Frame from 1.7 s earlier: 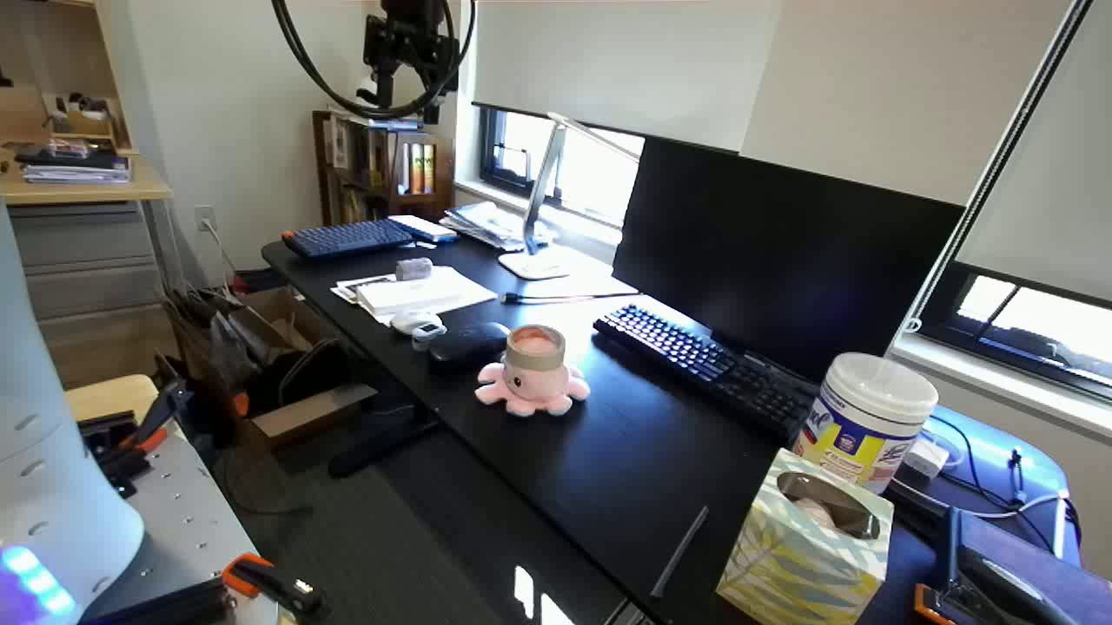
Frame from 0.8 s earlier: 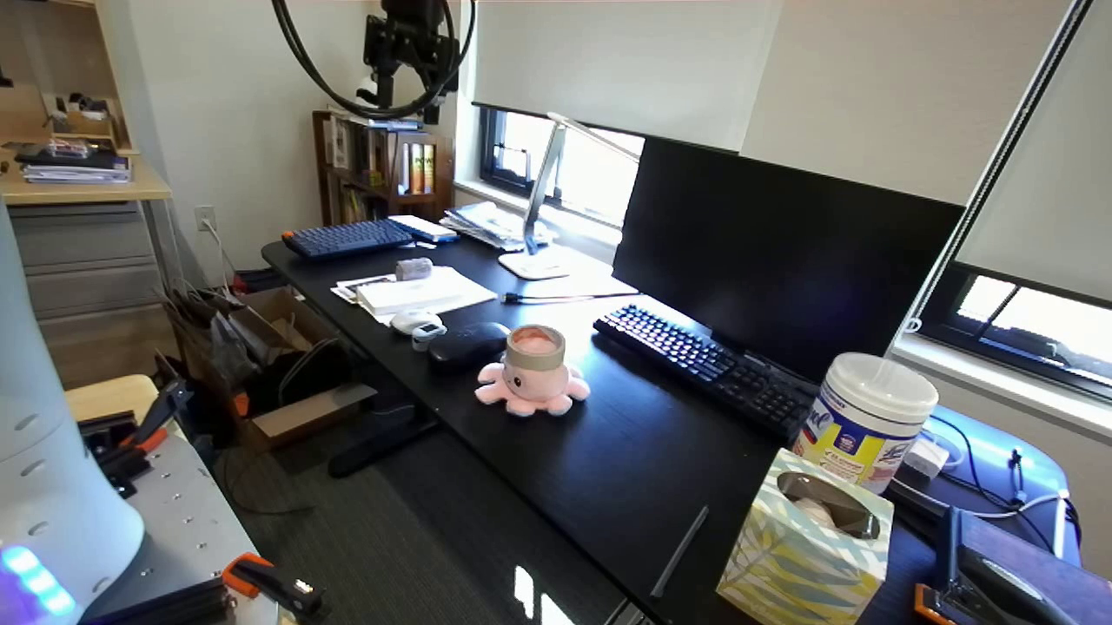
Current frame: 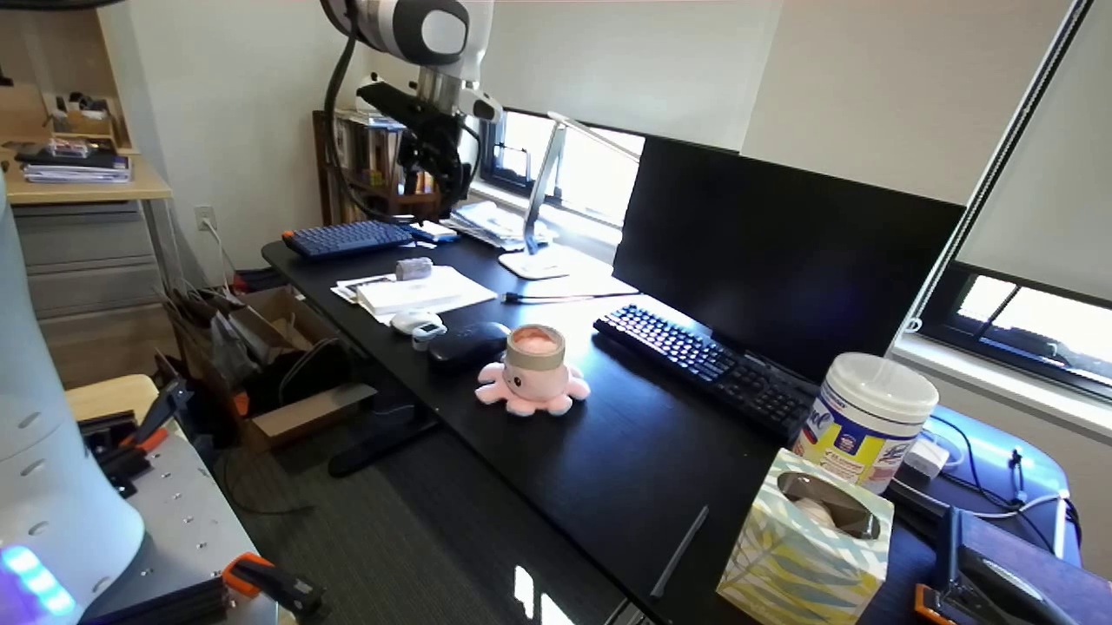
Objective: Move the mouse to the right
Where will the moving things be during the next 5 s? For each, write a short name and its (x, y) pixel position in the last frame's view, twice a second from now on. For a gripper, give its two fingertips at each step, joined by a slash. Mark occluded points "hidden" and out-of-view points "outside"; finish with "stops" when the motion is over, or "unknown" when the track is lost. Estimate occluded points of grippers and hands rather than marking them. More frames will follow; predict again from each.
white computer mouse: (415, 323) (415, 323) (415, 323) (415, 323) (415, 323) (415, 323) (415, 323) (415, 322) (414, 317) (423, 277) (470, 249)
gripper: (442, 219)/(411, 198) (441, 225)/(411, 203) (430, 268)/(404, 245) (421, 301)/(394, 284) (426, 307)/(401, 290) (427, 314)/(404, 296) (423, 322)/(400, 304) (419, 326)/(402, 311) (417, 323)/(402, 311) (428, 282)/(412, 270) (472, 249)/(452, 233)

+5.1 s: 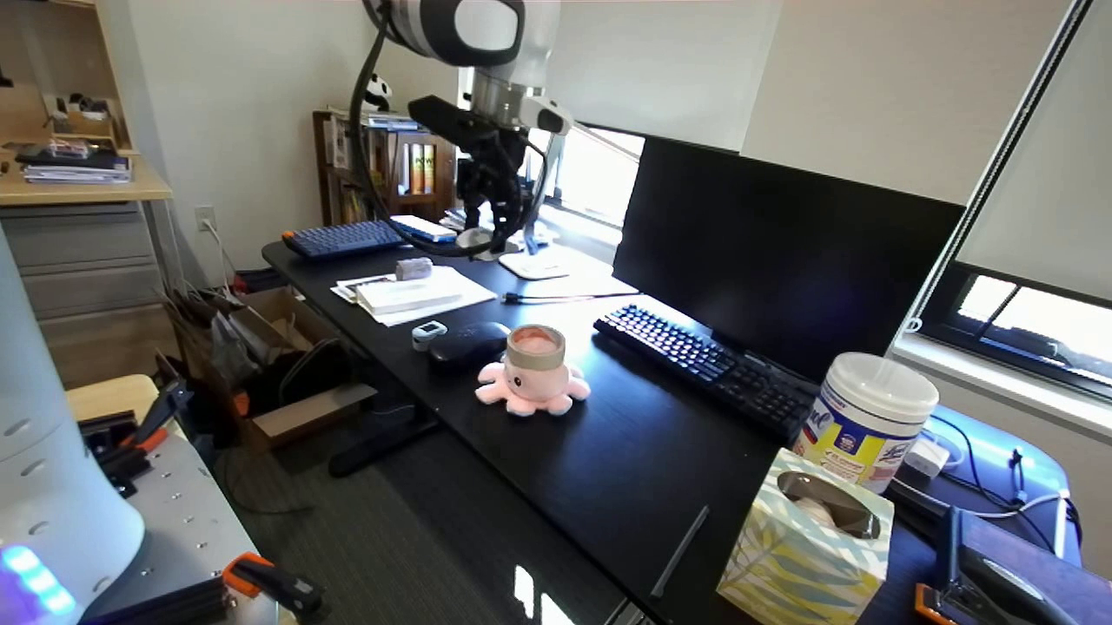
white computer mouse: (485, 243) (545, 294) (563, 311) (611, 386) (632, 450) (639, 487) stops
gripper: (493, 251)/(471, 234) (561, 307)/(529, 284) (580, 322)/(547, 300) (632, 401)/(600, 378) (659, 474)/(629, 443) (650, 504)/(625, 469) (660, 506)/(633, 472) (652, 499)/(619, 469) (654, 503)/(620, 472) (688, 484)/(633, 443) (639, 340)/(592, 304)

